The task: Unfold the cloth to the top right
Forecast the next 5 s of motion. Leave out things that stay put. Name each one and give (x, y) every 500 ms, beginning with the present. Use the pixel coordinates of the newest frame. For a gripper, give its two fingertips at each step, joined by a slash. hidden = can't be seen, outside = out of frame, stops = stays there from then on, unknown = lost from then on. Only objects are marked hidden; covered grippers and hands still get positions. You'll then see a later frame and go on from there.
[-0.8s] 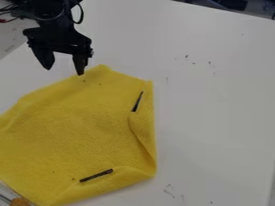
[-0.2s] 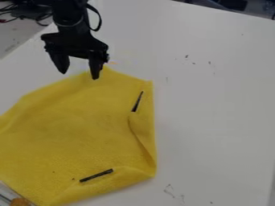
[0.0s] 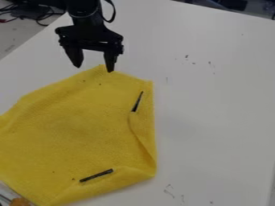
yellow cloth: (77, 134) (77, 134) (77, 134) (77, 134) (77, 134) (77, 134) (77, 134) (77, 134) (77, 134) (79, 133) (95, 128)
black robot gripper: (78, 67)/(110, 72) (109, 88)/(139, 91) (118, 95)/(145, 98) (120, 98)/(146, 101) (122, 100)/(146, 102) (130, 100)/(140, 102) (127, 98)/(148, 102) (126, 98)/(155, 103) (134, 102)/(148, 105) (138, 97)/(145, 98) (158, 91)/(165, 92)

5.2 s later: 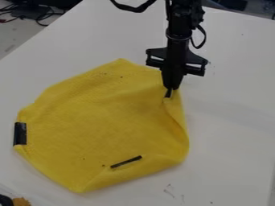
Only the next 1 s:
yellow cloth: (102, 126) (106, 125) (108, 125)
black robot gripper: (168, 89)/(175, 90) (180, 91)/(203, 94) (200, 88)/(232, 92)

